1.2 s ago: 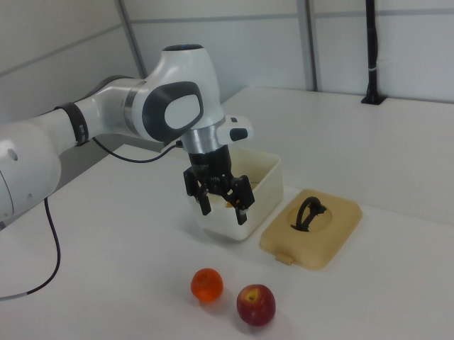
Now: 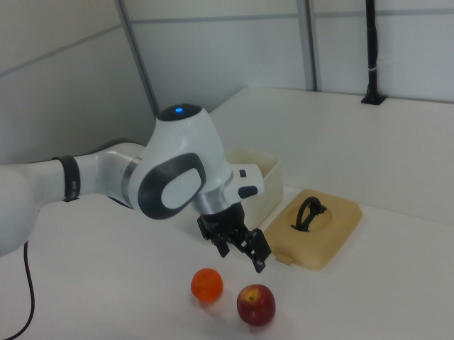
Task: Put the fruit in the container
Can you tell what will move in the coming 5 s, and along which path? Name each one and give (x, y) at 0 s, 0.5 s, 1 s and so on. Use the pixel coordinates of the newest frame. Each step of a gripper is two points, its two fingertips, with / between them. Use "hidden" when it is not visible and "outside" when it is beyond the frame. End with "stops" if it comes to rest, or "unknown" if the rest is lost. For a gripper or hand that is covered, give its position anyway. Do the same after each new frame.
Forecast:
red apple: (256, 305) (256, 305) (259, 282) (262, 258) (256, 230) (237, 195) (226, 188) (219, 195) (214, 201) stops
orange: (207, 285) (207, 285) (207, 285) (207, 285) (207, 285) (207, 285) (207, 285) (207, 285) (207, 285) (208, 285) (210, 272)
gripper: (261, 268)/(228, 255) (273, 295)/(241, 281) (275, 310)/(245, 297) (277, 299)/(249, 287) (265, 220)/(240, 207) (244, 189)/(222, 177) (242, 180)/(216, 167) (219, 221)/(192, 211) (218, 264)/(188, 257) (221, 284)/(192, 277) (221, 295)/(197, 290)

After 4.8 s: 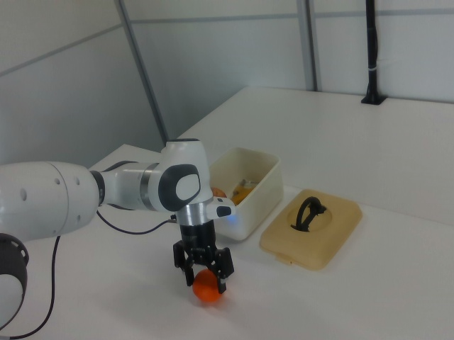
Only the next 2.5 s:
orange: (209, 285) (212, 253) (217, 221) (227, 191) (227, 190) (224, 198)
gripper: (222, 290)/(193, 284) (223, 287)/(199, 283) (227, 226)/(204, 222) (238, 186)/(216, 181) (232, 191)/(204, 183) (228, 226)/(197, 219)

